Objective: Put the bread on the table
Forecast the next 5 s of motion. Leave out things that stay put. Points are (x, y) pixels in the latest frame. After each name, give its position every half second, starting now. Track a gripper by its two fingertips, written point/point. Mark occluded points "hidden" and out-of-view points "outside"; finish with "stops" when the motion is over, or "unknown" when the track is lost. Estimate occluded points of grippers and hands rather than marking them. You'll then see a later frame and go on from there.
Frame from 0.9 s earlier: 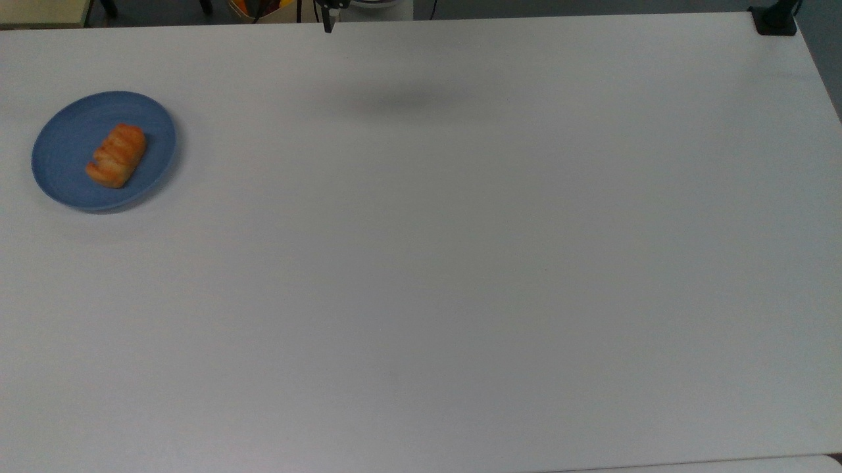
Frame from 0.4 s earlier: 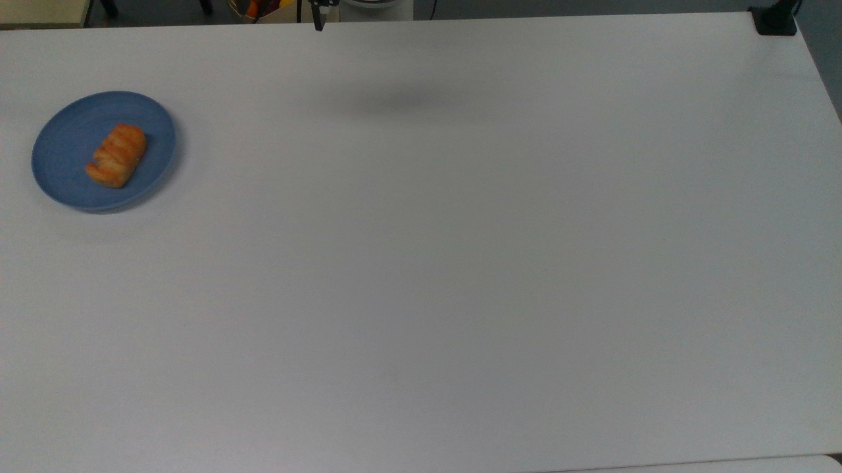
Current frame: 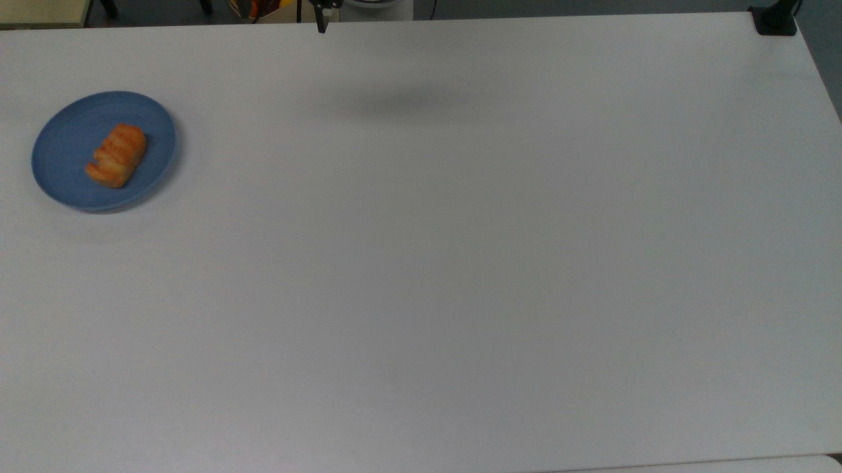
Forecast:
golden bread pastry: (117, 156) (117, 156) (117, 156) (117, 156) (117, 156) (117, 156) (118, 156) (111, 155) (83, 126) (96, 111) (228, 89)
black two-finger gripper: (245, 18)/(321, 32) (234, 15)/(311, 29) (128, 20)/(202, 34) (71, 75)/(137, 90) (70, 124)/(130, 139) (86, 146)/(142, 161) (101, 152)/(137, 163) (106, 150)/(122, 157) (76, 118)/(92, 124) (89, 100)/(105, 106) (218, 73)/(235, 79)

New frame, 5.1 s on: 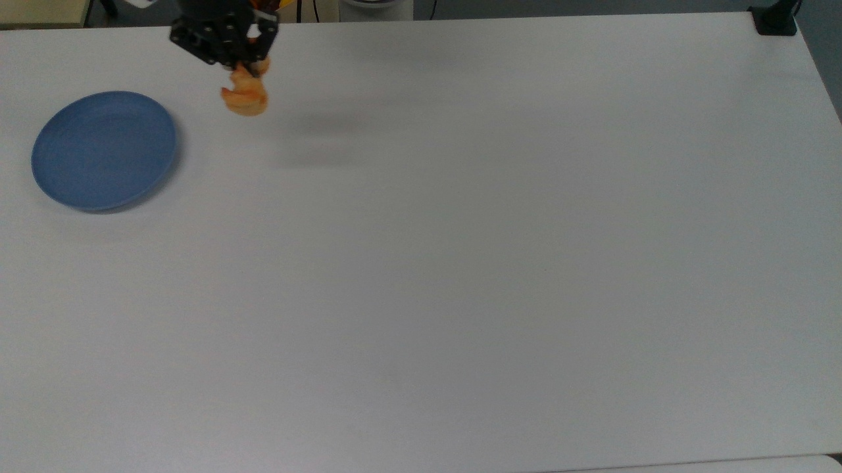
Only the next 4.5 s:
golden bread pastry: (247, 85) (353, 104) (400, 127) (394, 134) (387, 135) (382, 133) (378, 131) stops
black two-finger gripper: (237, 70)/(254, 75) (342, 94)/(359, 96) (391, 120)/(407, 121) (384, 130)/(406, 130) (373, 138)/(414, 135) (365, 139)/(418, 136) (361, 131)/(418, 135) (349, 120)/(408, 129) (305, 83)/(373, 89) (242, 25)/(315, 35)

